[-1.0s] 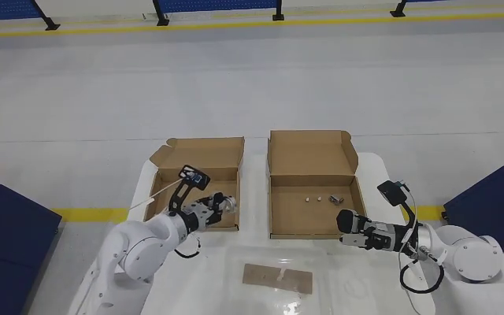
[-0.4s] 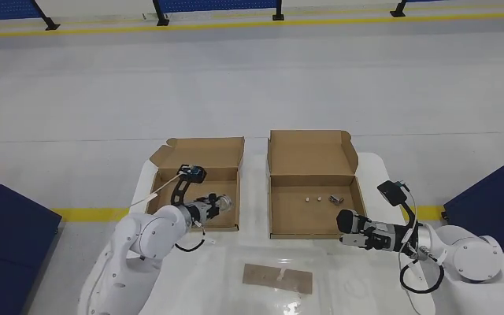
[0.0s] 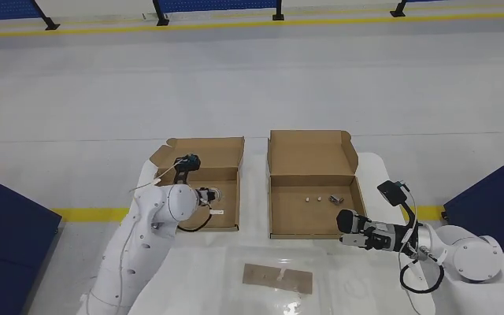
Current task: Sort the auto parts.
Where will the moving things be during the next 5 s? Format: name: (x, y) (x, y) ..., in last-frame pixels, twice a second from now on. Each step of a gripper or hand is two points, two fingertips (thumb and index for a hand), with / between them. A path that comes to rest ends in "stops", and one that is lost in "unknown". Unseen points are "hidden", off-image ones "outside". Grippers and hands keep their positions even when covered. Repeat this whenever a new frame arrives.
white ring-shaped part: (214, 195) (213, 196) (206, 191) (203, 195) (202, 204) (204, 208) (205, 209) (205, 209) (205, 209) hidden hidden
robot's left gripper: (210, 195)/(211, 194) (208, 197)/(209, 197) (201, 192)/(202, 192) (200, 199)/(201, 198) (198, 207)/(199, 206) (199, 210)/(200, 209) (198, 211)/(204, 208) (183, 211)/(214, 194) (192, 202)/(226, 181) (198, 206)/(231, 186) (213, 207)/(238, 183)

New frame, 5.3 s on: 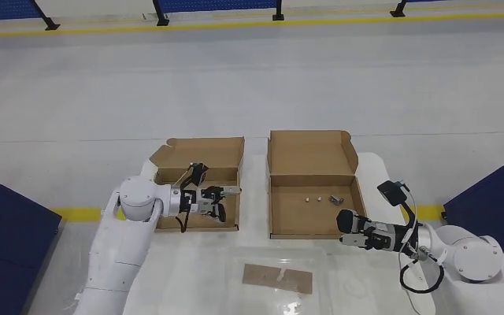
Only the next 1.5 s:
robot's left gripper: (228, 213)/(242, 187) (239, 229)/(245, 206) (240, 235)/(242, 214) (240, 235)/(242, 214)

